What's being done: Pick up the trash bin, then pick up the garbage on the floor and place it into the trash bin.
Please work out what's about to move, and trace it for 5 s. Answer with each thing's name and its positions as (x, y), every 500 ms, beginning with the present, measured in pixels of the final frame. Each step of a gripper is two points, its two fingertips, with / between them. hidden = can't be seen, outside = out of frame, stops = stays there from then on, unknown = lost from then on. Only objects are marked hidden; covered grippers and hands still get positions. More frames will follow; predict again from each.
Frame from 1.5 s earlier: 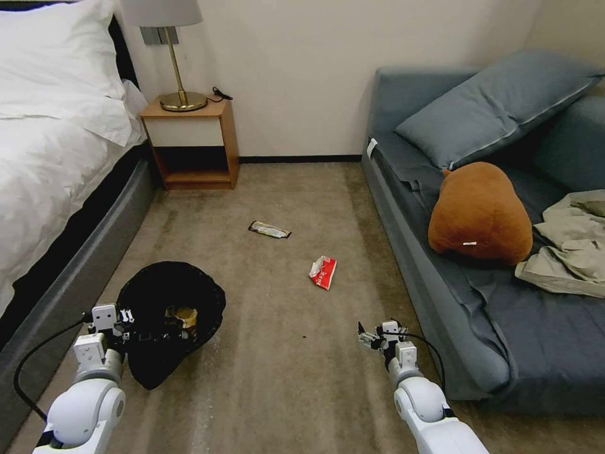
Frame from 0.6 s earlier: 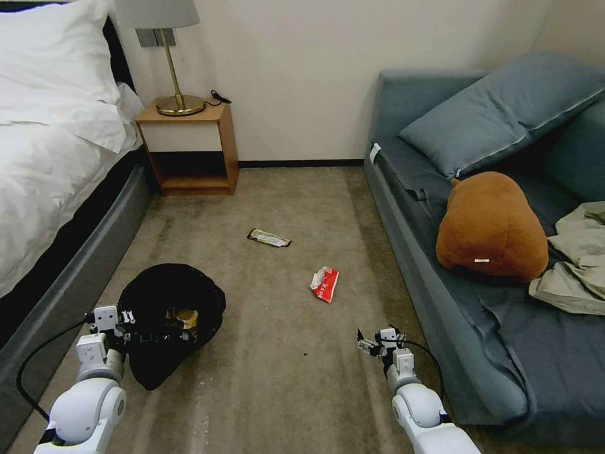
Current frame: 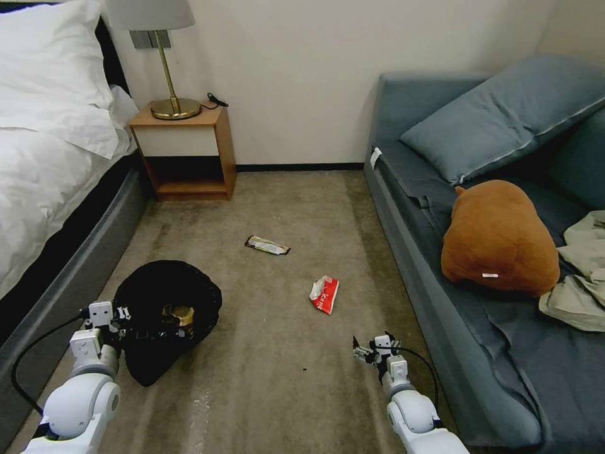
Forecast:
black-lined trash bin: (166, 320) (167, 321) (167, 323) (168, 323) (171, 322) (173, 322) (179, 318) stops
red and white wrapper: (325, 295) (326, 311) (327, 327) (329, 347) (333, 372) (337, 397) (339, 418) stops
yellow and white snack wrapper: (268, 246) (266, 257) (265, 268) (264, 281) (264, 297) (264, 314) (264, 327) stops
robot's left gripper: (120, 299)/(122, 299) (123, 301)/(125, 301) (122, 303)/(123, 302) (122, 303)/(124, 303) (126, 303)/(128, 302) (129, 306)/(131, 306) (136, 307)/(137, 307) (140, 309)/(141, 309) (136, 309)/(136, 309) (134, 303)/(134, 303) (134, 303)/(135, 303)
robot's right gripper: (386, 333)/(355, 338) (387, 335)/(356, 340) (387, 337)/(356, 342) (386, 332)/(355, 338) (384, 323)/(354, 332) (367, 325)/(338, 338) (348, 321)/(324, 343) (335, 299)/(322, 330) (326, 320)/(331, 355) (333, 344)/(354, 373) (328, 361)/(352, 387)

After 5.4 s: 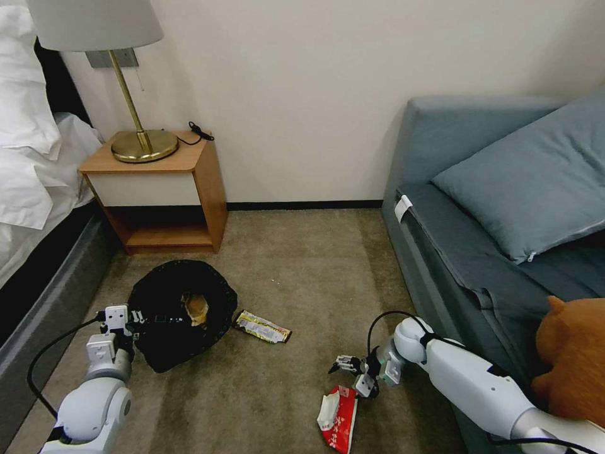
black-lined trash bin: (182, 315) (184, 315) (183, 315) (183, 315) (184, 316) (189, 311) (195, 306) (201, 300) (205, 302) (205, 302) (199, 301)
red and white wrapper: (338, 418) (336, 419) (332, 419) (334, 420) (333, 393) (319, 329) (305, 264) (257, 246) (203, 265) (205, 290) (198, 305)
robot's left gripper: (135, 301)/(136, 301) (137, 302)/(138, 302) (137, 302)/(137, 302) (136, 301)/(137, 301) (136, 303)/(137, 303) (136, 299)/(137, 299) (144, 296)/(145, 296) (155, 286)/(156, 286) stops
robot's right gripper: (331, 370)/(356, 395) (330, 375)/(354, 398) (334, 383)/(349, 398) (342, 391)/(343, 393) (343, 370)/(343, 370) (339, 317)/(339, 317) (333, 248)/(333, 248) (275, 226)/(275, 226) (226, 247)/(226, 247) (225, 267)/(225, 267) (218, 264)/(222, 280)

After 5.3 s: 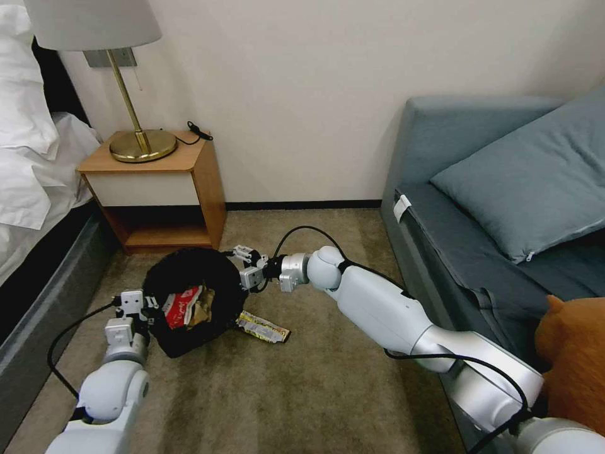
black-lined trash bin: (194, 301) (159, 292) (155, 300) (148, 308) (140, 317) (128, 316) (121, 322) (120, 327) (122, 328) (124, 329) (127, 330)
red and white wrapper: (183, 307) (147, 299) (145, 306) (136, 315) (128, 323) (116, 322) (109, 328) (108, 334) (110, 334) (112, 335) (114, 337)
yellow and white snack wrapper: (261, 327) (261, 327) (261, 327) (261, 327) (261, 327) (261, 327) (261, 327) (261, 327) (261, 327) (260, 334) (259, 341)
robot's left gripper: (143, 285)/(144, 285) (109, 282)/(110, 282) (105, 290)/(106, 290) (98, 303)/(99, 303) (87, 309)/(88, 308) (73, 301)/(74, 301) (64, 313)/(65, 313) (64, 318)/(65, 318) (66, 319)/(67, 318) (70, 322)/(71, 321) (72, 322)/(73, 322)
robot's right gripper: (222, 250)/(227, 279) (245, 251)/(243, 285) (257, 296)/(255, 329) (267, 299)/(259, 329) (277, 306)/(264, 335) (269, 316)/(256, 345) (271, 315)/(257, 343) (271, 317)/(257, 346) (272, 320)/(258, 349) (274, 321)/(260, 350) (271, 325)/(259, 355)

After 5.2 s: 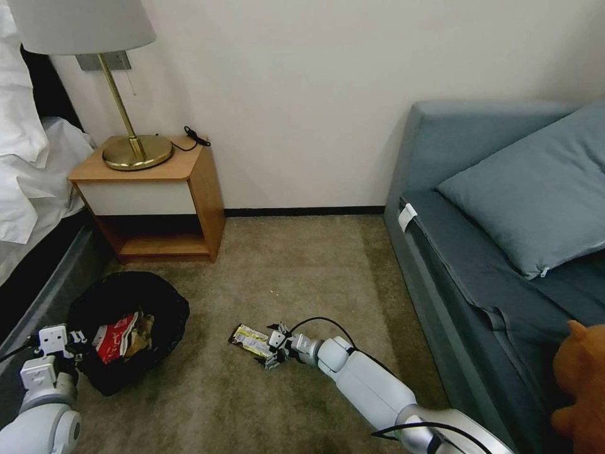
black-lined trash bin: (128, 330) (127, 331) (125, 330) (120, 336) (110, 344) (112, 342) (114, 342) (115, 340) (123, 335) (136, 328) (139, 324)
red and white wrapper: (115, 338) (115, 338) (112, 337) (107, 341) (95, 350) (98, 348) (100, 347) (100, 345) (109, 341) (123, 334) (127, 330)
yellow and white snack wrapper: (258, 343) (256, 350) (255, 356) (254, 358) (254, 358) (254, 358) (254, 360) (254, 361) (258, 348) (247, 320) (207, 297)
robot's left gripper: (72, 322)/(73, 322) (72, 323)/(73, 322) (69, 321)/(70, 321) (64, 323)/(65, 323) (51, 332)/(52, 332) (55, 331)/(56, 331) (58, 331)/(59, 330) (57, 329)/(58, 329) (75, 327)/(76, 326) (81, 313)/(82, 313) (88, 311)/(89, 311)
robot's right gripper: (269, 328)/(257, 358) (267, 330)/(255, 361) (264, 337)/(252, 369) (264, 339)/(252, 371) (269, 340)/(256, 372) (272, 348)/(260, 379) (271, 355)/(262, 379) (268, 365)/(265, 373) (273, 357)/(272, 359) (277, 312)/(277, 312) (251, 261)/(251, 261)

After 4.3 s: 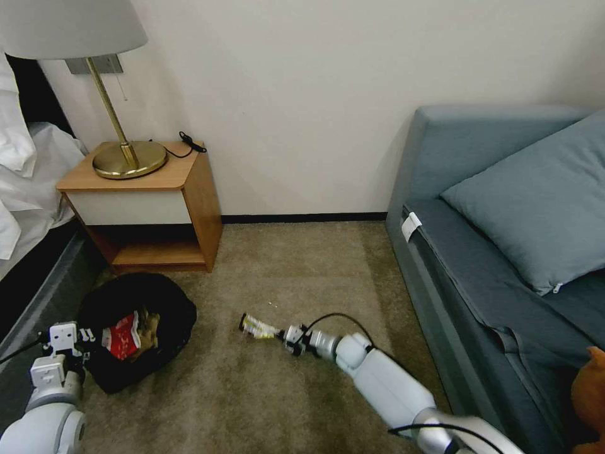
black-lined trash bin: (135, 330) (138, 326) (141, 322) (143, 318) (147, 317) (150, 318) (146, 315) (165, 305) (173, 307) (169, 307) (174, 301)
red and white wrapper: (121, 336) (125, 331) (130, 327) (134, 323) (138, 324) (143, 326) (145, 325) (171, 318) (183, 324) (176, 327) (176, 316)
yellow and white snack wrapper: (264, 329) (223, 307) (182, 284) (147, 271) (143, 289) (158, 303) (171, 318) (193, 302) (197, 304) (187, 307) (188, 303)
robot's left gripper: (81, 317)/(82, 317) (85, 313)/(86, 313) (90, 309)/(91, 309) (93, 306)/(94, 306) (98, 309)/(99, 309) (100, 311)/(101, 311) (97, 315)/(98, 315) (122, 317)/(122, 316) (135, 327)/(136, 327) (130, 338)/(135, 332) (113, 339)/(135, 317)
robot's right gripper: (277, 331)/(277, 331) (267, 283)/(267, 283) (209, 252)/(209, 253) (166, 289)/(165, 289) (162, 303)/(162, 303) (167, 296)/(157, 314) (186, 257)/(162, 292) (257, 216)/(232, 246) (263, 228)/(238, 259) (260, 238)/(237, 270) (264, 244)/(240, 276)

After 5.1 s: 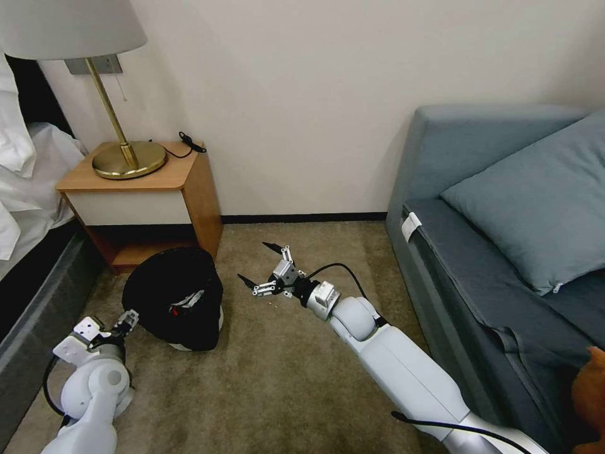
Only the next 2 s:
robot's left gripper: (107, 336)/(133, 312) (80, 319)/(121, 297) (112, 279)/(158, 276) (168, 282)/(210, 283) (167, 283)/(209, 283)
robot's right gripper: (264, 244)/(240, 276) (273, 245)/(246, 272) (311, 251)/(279, 264) (336, 260)/(306, 268) (336, 260)/(306, 269)

